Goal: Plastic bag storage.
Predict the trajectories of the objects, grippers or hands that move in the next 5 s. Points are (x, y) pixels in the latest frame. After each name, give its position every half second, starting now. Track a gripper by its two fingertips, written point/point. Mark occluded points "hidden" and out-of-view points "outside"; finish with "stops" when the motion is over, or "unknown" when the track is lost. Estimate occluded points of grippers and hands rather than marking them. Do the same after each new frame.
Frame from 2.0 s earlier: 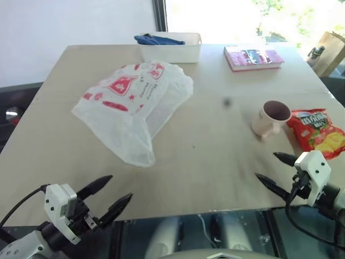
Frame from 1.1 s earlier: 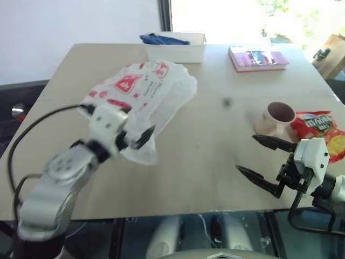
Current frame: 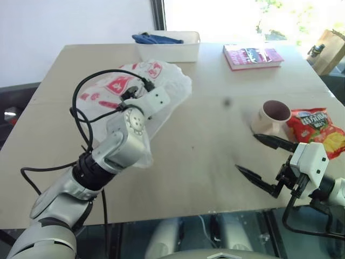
white plastic bag with red print: (133, 107) (133, 99) (136, 98) (138, 96) (141, 95) (149, 103) (169, 103) (193, 99) (186, 93) (182, 93) (184, 96)
pink mug: (271, 119) (271, 119) (246, 118) (214, 117) (175, 107) (148, 89) (159, 99) (176, 101) (183, 103) (185, 106) (186, 105)
red chip packet: (318, 132) (319, 132) (316, 131) (311, 129) (308, 128) (305, 126) (308, 126) (311, 128) (310, 128) stops
left gripper: (141, 100)/(150, 107) (141, 79)/(144, 81) (141, 74)/(145, 76) (143, 70)/(146, 72) (148, 66)/(151, 68) (145, 73)/(147, 76) (161, 85)/(162, 88) (164, 81)/(166, 84) (163, 71)/(164, 74) (161, 72)/(163, 74) (164, 79)/(166, 81)
right gripper: (235, 165)/(253, 135) (261, 148)/(285, 130) (242, 145)/(260, 132) (217, 136)/(227, 129) (183, 119)/(185, 117) (153, 98)/(155, 96) (170, 103)/(189, 87) (199, 107)/(216, 86) (190, 105)/(199, 82) (182, 116)/(187, 90) (179, 127)/(182, 99)

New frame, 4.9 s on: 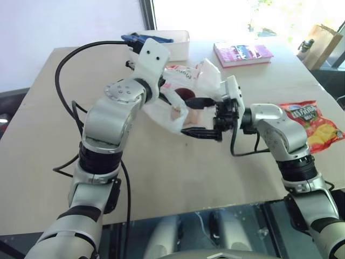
white plastic bag with red print: (183, 96) (189, 99) (185, 100) (177, 117) (175, 112) (163, 112) (187, 116) (203, 112) (207, 112) stops
pink mug: (185, 105) (189, 105) (184, 106) hidden hidden (160, 110) (163, 112) (174, 109) (176, 109) (175, 110) (173, 111)
left gripper: (163, 79)/(164, 82) (170, 76)/(172, 79) (175, 71)/(177, 74) (163, 97)/(170, 104) (152, 70)/(166, 81) (149, 89)/(151, 91) (160, 96)/(162, 98) (185, 89)/(186, 91) (188, 88)/(189, 91) (184, 89)/(185, 92) (183, 89)/(184, 92)
right gripper: (181, 131)/(184, 102) (171, 109)/(174, 87) (174, 78)/(175, 74) (190, 43)/(192, 40) (199, 117)/(216, 99) (197, 83)/(218, 69) (242, 80)/(264, 57) (305, 131)/(331, 117) (318, 141)/(335, 137) (315, 138)/(321, 140) (314, 135)/(318, 136)

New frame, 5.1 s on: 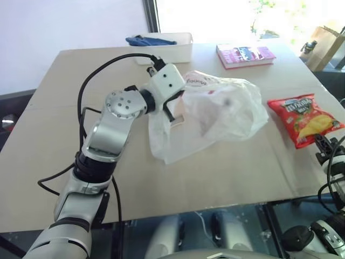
white plastic bag with red print: (204, 113) (204, 112) (200, 110) (197, 111) (203, 111) (204, 109) (203, 100) (204, 92) (200, 93) (201, 95) (203, 96)
red chip packet: (305, 119) (322, 94) (281, 62) (243, 86) (211, 109) (204, 104) (206, 97) (207, 91) (206, 92) (209, 91) (210, 91)
left gripper: (183, 90)/(184, 92) (182, 89)/(183, 91) (180, 84)/(181, 87) (175, 80)/(176, 82) (178, 78)/(179, 80) (183, 78)/(184, 80) (186, 78)/(187, 80) (185, 79)/(187, 81) (189, 74)/(190, 76) (186, 80)/(202, 91) (194, 129)/(206, 146)
right gripper: (315, 135)/(318, 135) (343, 95)/(344, 97) (310, 63)/(314, 63) (262, 91)/(265, 89) (231, 107)/(233, 105) (223, 101)/(227, 96) (217, 100)/(228, 91) (214, 102)/(232, 89) (241, 98)/(257, 82) (247, 80)/(253, 74) (253, 73)/(256, 71)

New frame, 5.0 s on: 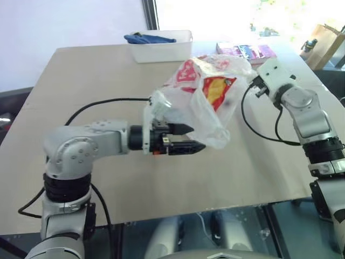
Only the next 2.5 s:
white plastic bag with red print: (203, 96) (202, 96) (203, 94) (212, 75) (225, 52) (236, 46)
pink mug: (176, 110) (175, 110) (176, 109) (188, 98) (203, 85) (209, 81)
red chip packet: (210, 91) (210, 92) (211, 91) (222, 75) (237, 56) (240, 62)
left gripper: (194, 129)/(206, 146) (213, 134)/(227, 153) (257, 132)/(259, 135) (237, 85)/(239, 87) (205, 32)/(208, 33) (184, 0)/(186, 0)

